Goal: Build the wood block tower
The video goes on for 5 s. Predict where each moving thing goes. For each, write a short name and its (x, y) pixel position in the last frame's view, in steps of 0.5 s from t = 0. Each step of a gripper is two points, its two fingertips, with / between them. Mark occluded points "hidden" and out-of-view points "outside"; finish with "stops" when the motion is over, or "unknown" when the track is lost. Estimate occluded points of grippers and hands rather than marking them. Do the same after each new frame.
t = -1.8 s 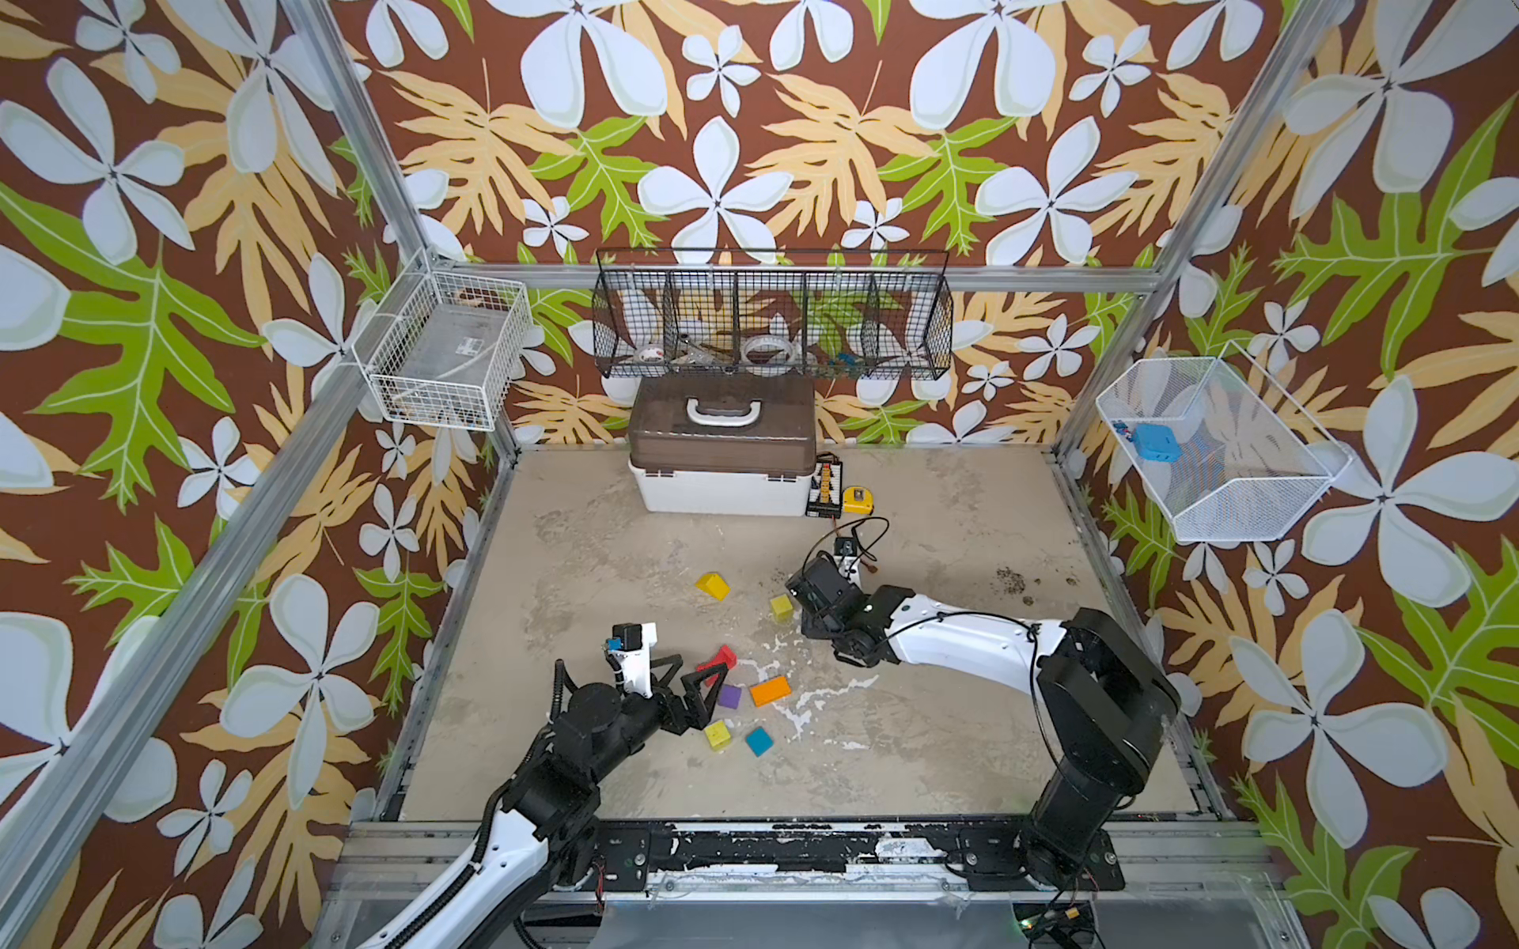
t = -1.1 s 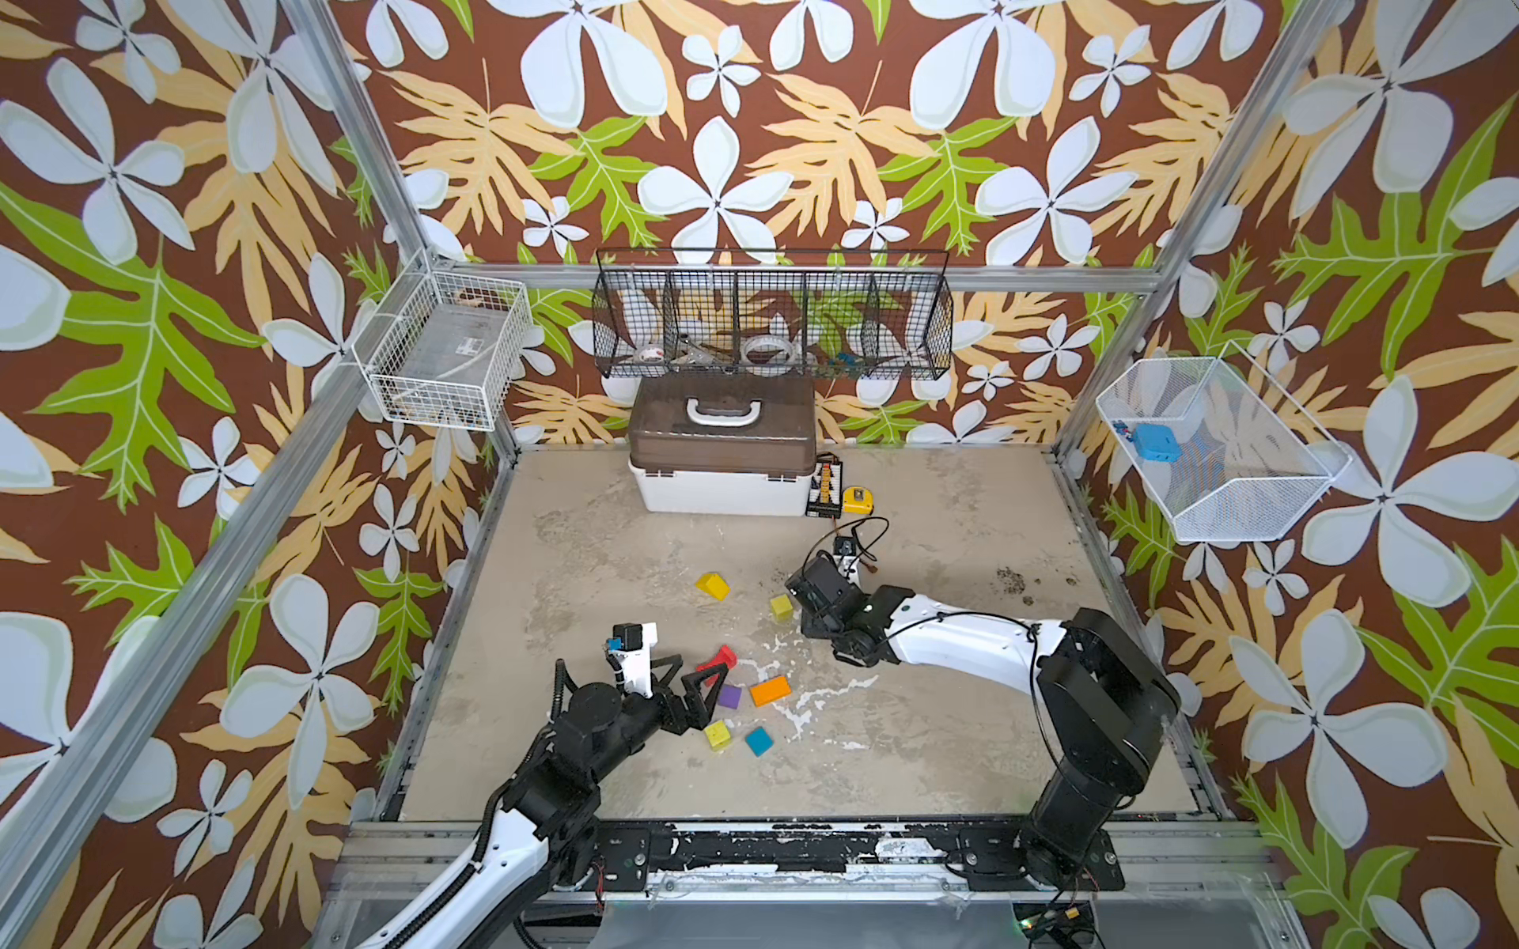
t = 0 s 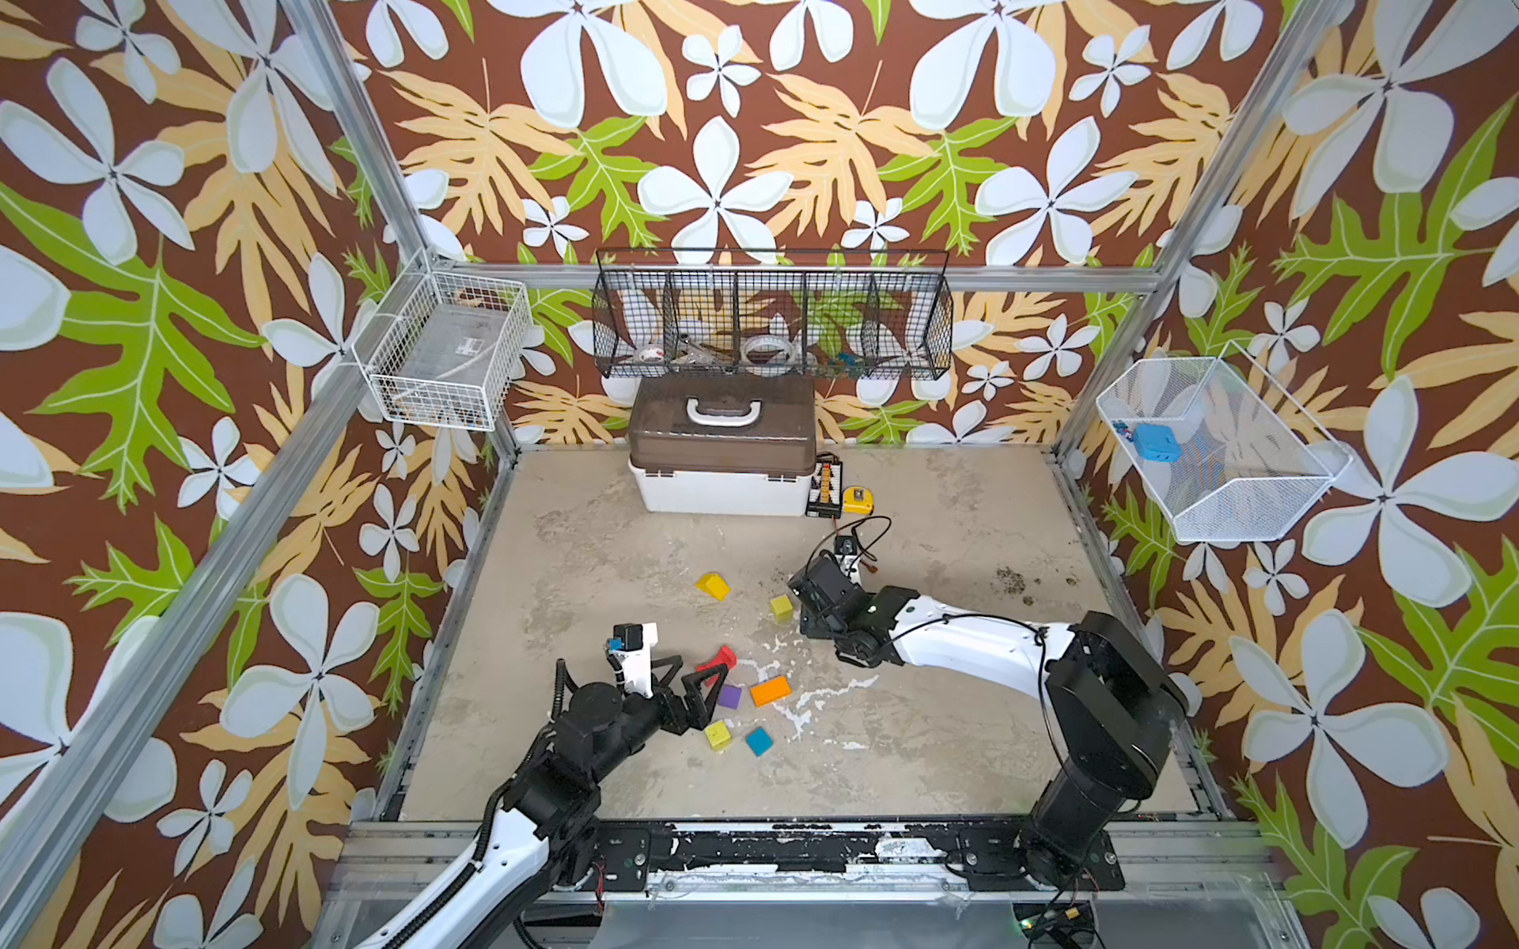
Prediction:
robot's left gripper: (682, 660)/(726, 669) (668, 652)/(714, 655) (632, 638)/(680, 621) (626, 619)/(673, 590) (627, 627)/(679, 604) (655, 642)/(705, 632) (658, 642)/(707, 633) (658, 644)/(707, 635) (646, 671)/(696, 659) stops
robot's right gripper: (812, 605)/(855, 606) (792, 621)/(850, 610) (762, 704)/(806, 678) (734, 648)/(773, 634) (737, 613)/(773, 602) (757, 607)/(791, 598) (756, 610)/(783, 602) (762, 607)/(776, 602) (793, 574)/(810, 571) (846, 602)/(863, 602) (842, 609)/(859, 609)

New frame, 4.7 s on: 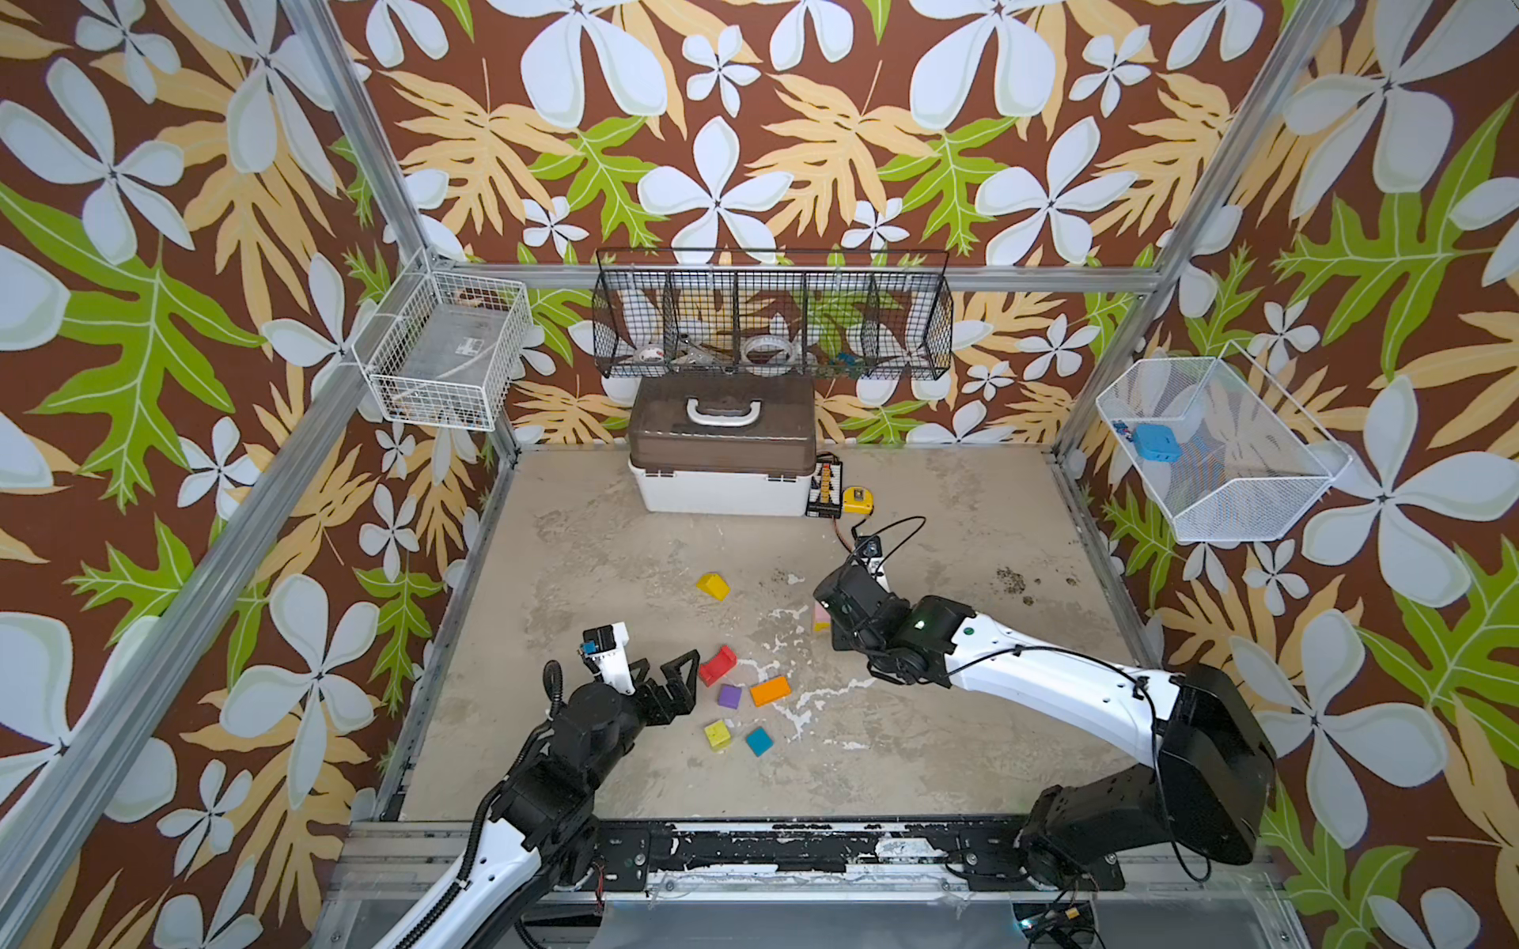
robot's left gripper: (649, 663)/(697, 656) (651, 664)/(699, 657) (651, 664)/(699, 657) (652, 664)/(700, 657) (652, 664)/(701, 656) (652, 664)/(701, 657) (653, 665)/(701, 658) (653, 664)/(702, 657) (640, 657)/(689, 643) (663, 684)/(706, 675) (688, 711)/(727, 708)
robot's right gripper: (848, 608)/(865, 608) (837, 607)/(853, 607) (831, 603)/(847, 603) (834, 603)/(850, 603) (834, 601)/(850, 601) (836, 602)/(851, 602) (833, 603)/(854, 604) (827, 601)/(860, 602) (849, 586)/(898, 589) (916, 577)/(981, 587) (962, 596)/(1017, 615)

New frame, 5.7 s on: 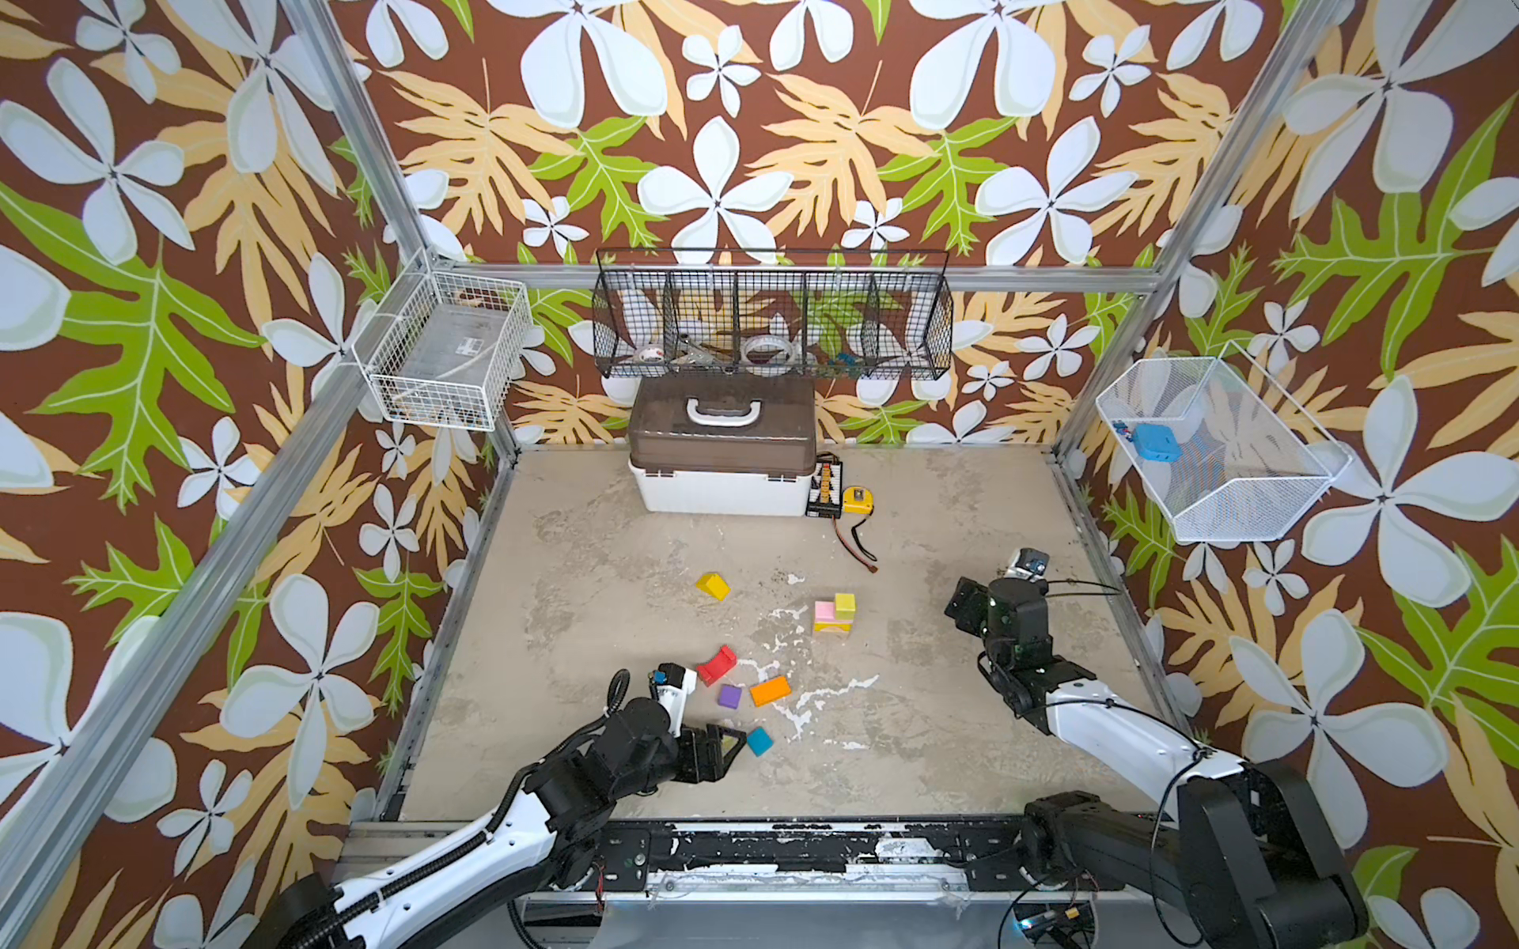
robot's left gripper: (706, 739)/(745, 740) (718, 748)/(756, 754) (713, 736)/(750, 741) (717, 735)/(753, 743) (726, 741)/(753, 749) (729, 737)/(748, 743) (742, 659)/(762, 666) (779, 608)/(793, 629) (810, 599)/(816, 622) stops

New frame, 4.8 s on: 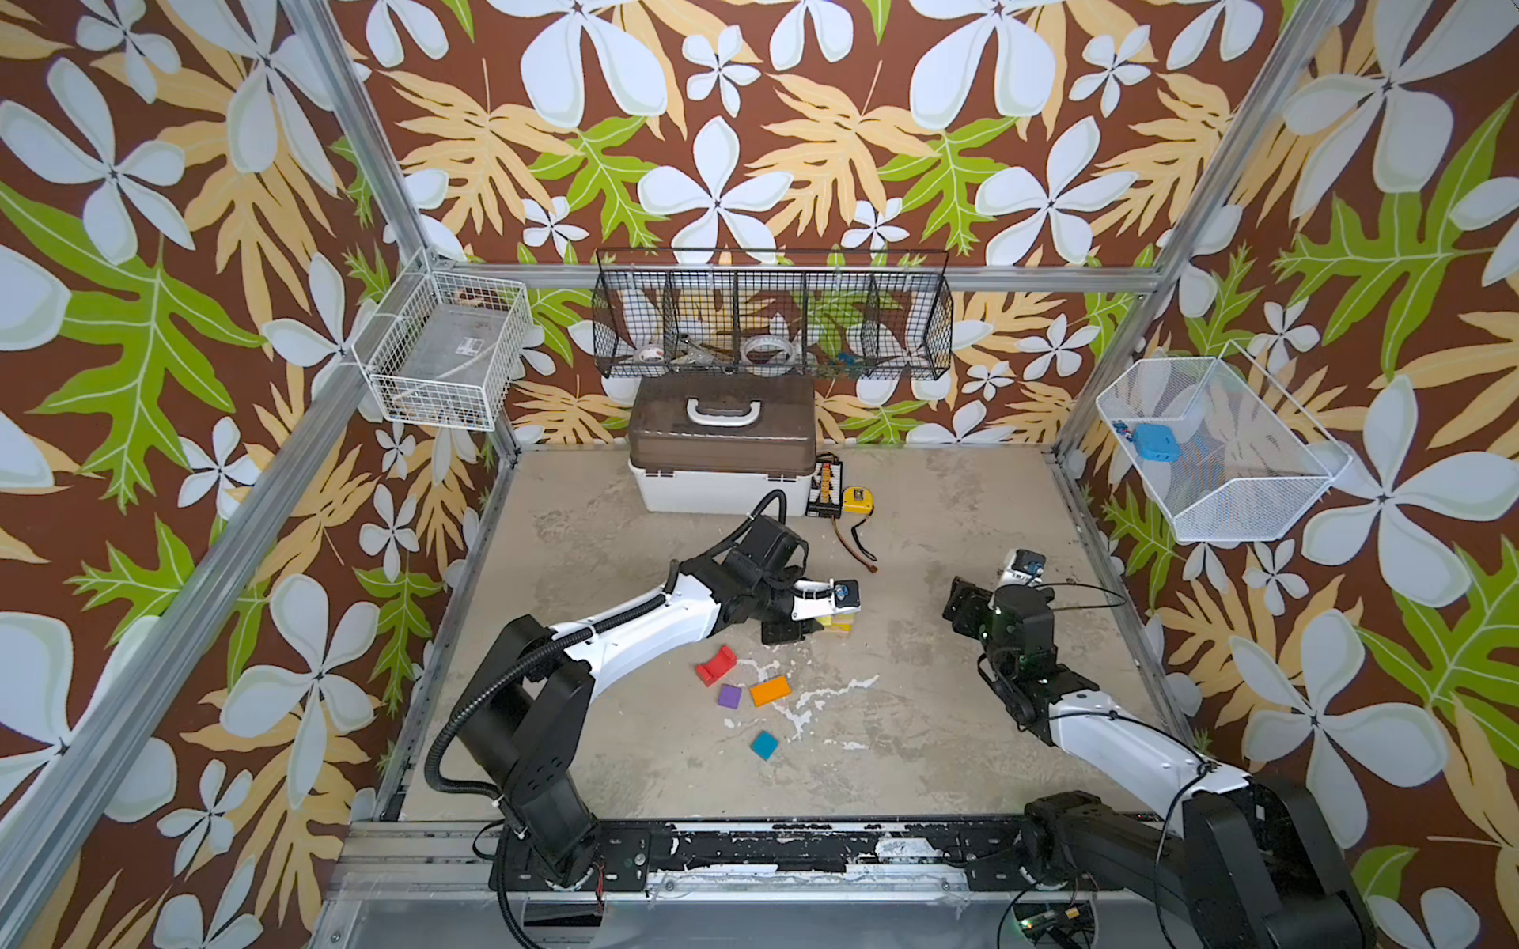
robot's left gripper: (821, 607)/(822, 628) (817, 597)/(817, 617) (821, 597)/(821, 617) (825, 594)/(825, 613) (825, 596)/(825, 615) (827, 597)/(827, 616) (826, 599)/(827, 618) (829, 597)/(830, 616) (826, 578)/(830, 634) (797, 531)/(826, 594) (708, 548)/(764, 557)

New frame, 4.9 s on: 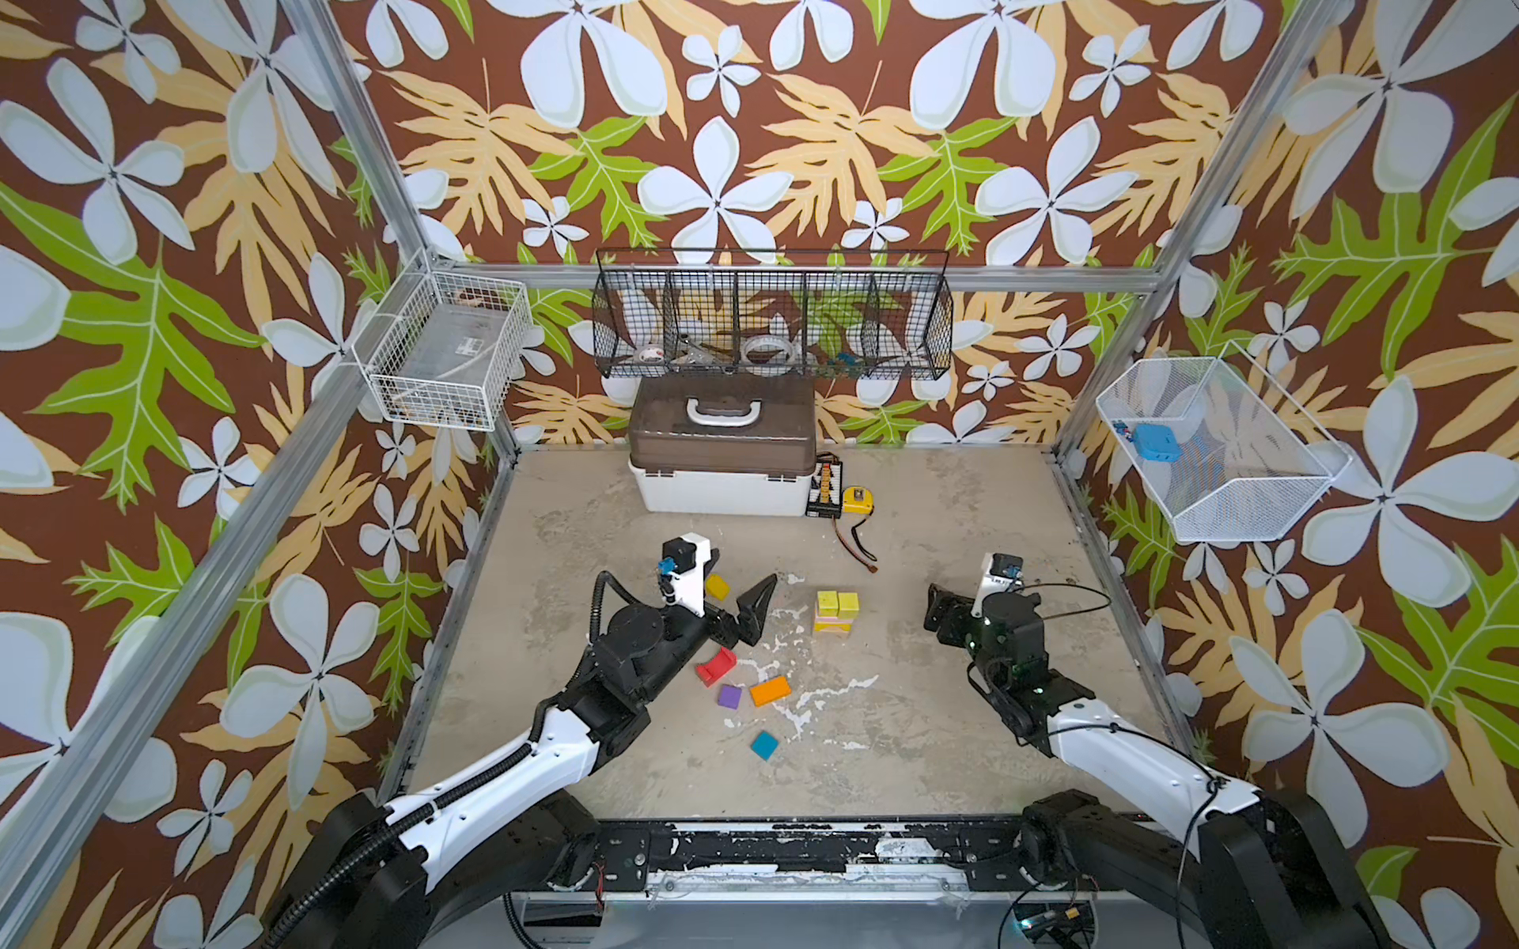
robot's left gripper: (718, 552)/(773, 576) (708, 570)/(763, 562) (738, 587)/(787, 583) (753, 600)/(802, 599) stops
robot's right gripper: (932, 588)/(980, 598) (894, 590)/(937, 592) (877, 597)/(923, 592) (862, 605)/(908, 595) (860, 607)/(906, 596) (859, 606)/(905, 595) (859, 606)/(904, 595) (870, 610)/(918, 601) (867, 627)/(897, 617) (854, 620)/(879, 610) (851, 615)/(875, 606)

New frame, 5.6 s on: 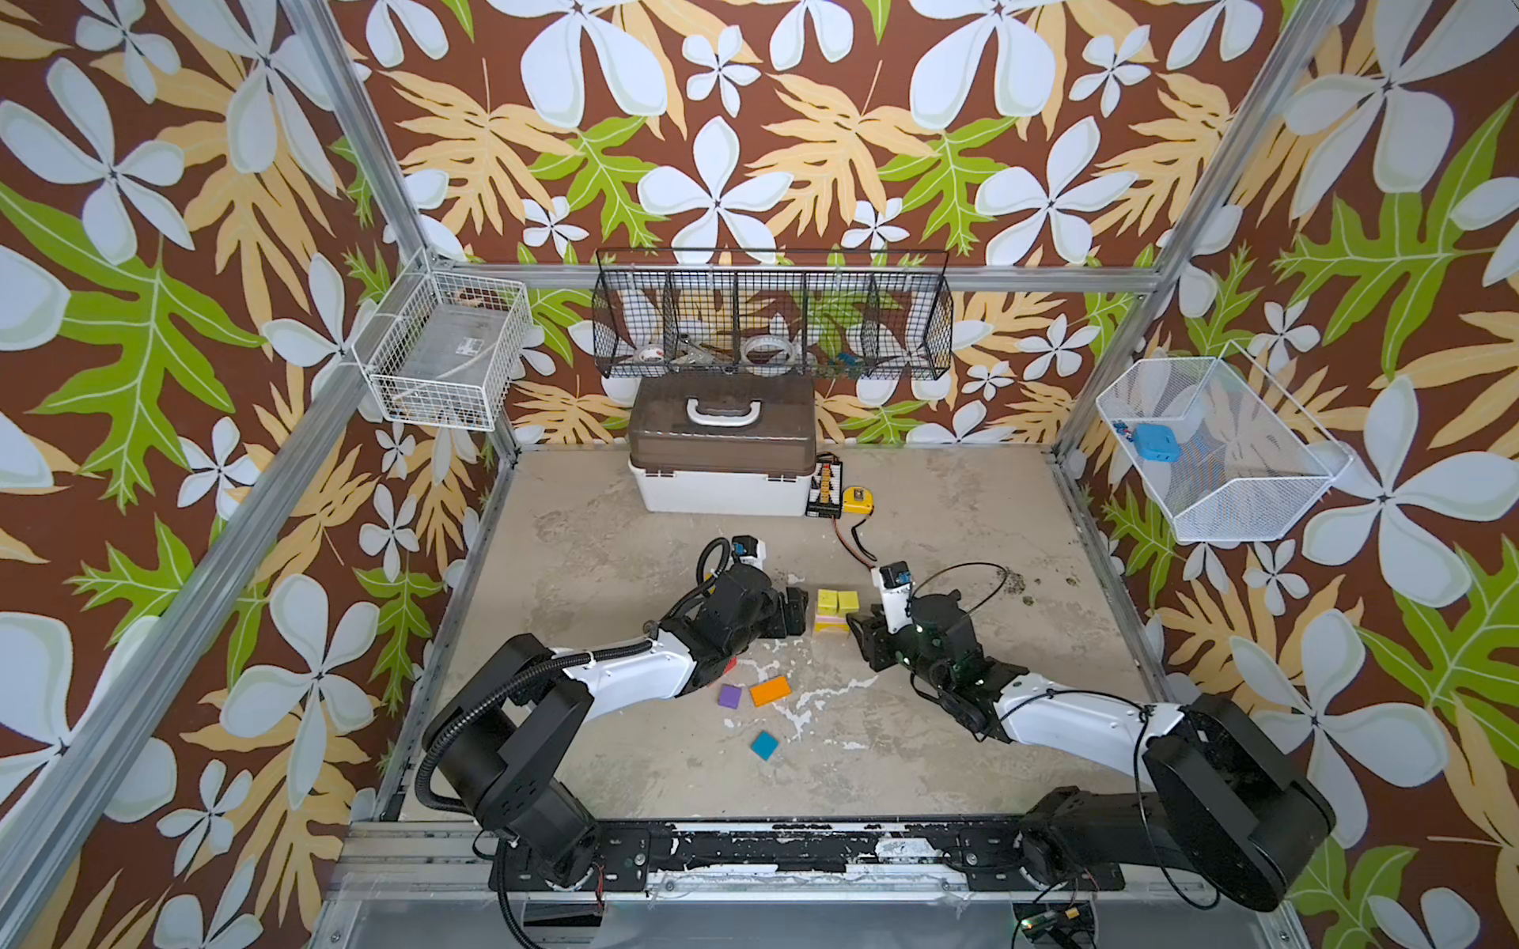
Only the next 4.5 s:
robot's left gripper: (758, 597)/(807, 596) (760, 598)/(809, 597) (762, 597)/(811, 597) (764, 598)/(813, 598) (765, 598)/(813, 597) (766, 598)/(815, 597) (765, 595)/(813, 594) (679, 600)/(736, 591) (582, 635)/(643, 611) (572, 647)/(633, 619)
robot's right gripper: (848, 618)/(871, 609) (844, 620)/(867, 611) (843, 621)/(865, 611) (839, 623)/(861, 613) (833, 621)/(854, 611) (838, 616)/(862, 606) (843, 614)/(868, 604) (821, 643)/(853, 624) (767, 687)/(815, 664) (743, 694)/(791, 669)

